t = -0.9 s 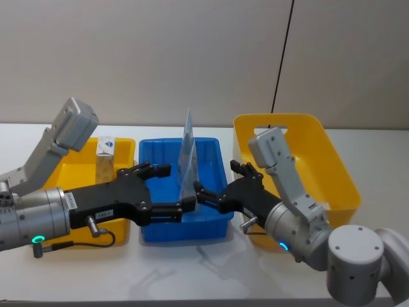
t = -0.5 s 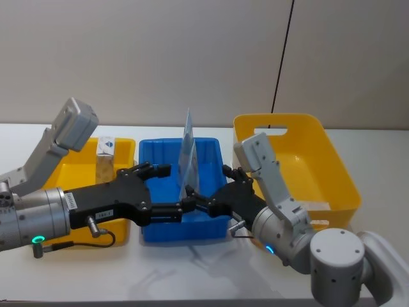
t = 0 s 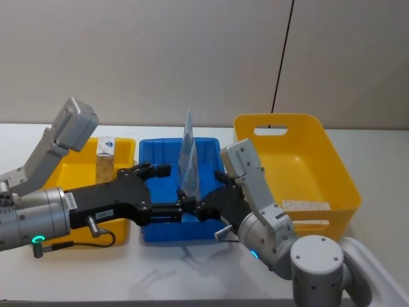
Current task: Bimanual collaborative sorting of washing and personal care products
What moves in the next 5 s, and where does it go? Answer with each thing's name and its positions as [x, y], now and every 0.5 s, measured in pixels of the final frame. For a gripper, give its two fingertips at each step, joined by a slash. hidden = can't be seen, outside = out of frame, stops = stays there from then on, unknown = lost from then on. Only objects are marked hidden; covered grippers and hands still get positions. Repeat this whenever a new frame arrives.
pale blue refill pouch: [190, 182] [190, 182] [190, 182] [190, 182] [190, 182] [190, 182] [190, 181] [192, 180] [194, 180] [194, 180] [197, 172]
robot's right gripper: [179, 191]/[215, 171] [177, 187]/[213, 169] [176, 186]/[213, 169] [174, 185]/[211, 167] [170, 182]/[205, 164] [172, 174]/[207, 156] [175, 169]/[205, 154] [184, 164]/[197, 157] [190, 162]/[193, 160] [190, 162]/[193, 160] [188, 156]/[191, 155]

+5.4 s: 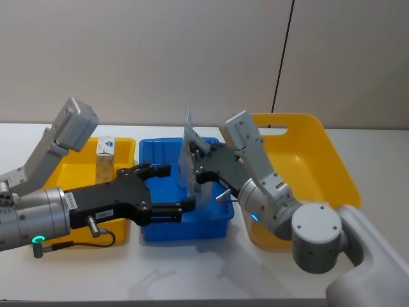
pale blue refill pouch: [199, 166] [217, 133] [238, 99] [266, 102] [291, 117] [307, 184] [313, 197] [306, 195] [302, 194] stops
robot's right gripper: [192, 141]/[196, 139] [208, 109]/[211, 107] [242, 72]/[245, 70] [274, 64]/[277, 62] [293, 87]/[297, 85] [292, 100]/[309, 91] [285, 107]/[320, 90] [278, 110]/[317, 90] [260, 116]/[297, 93] [244, 136]/[278, 108] [235, 151]/[268, 120]

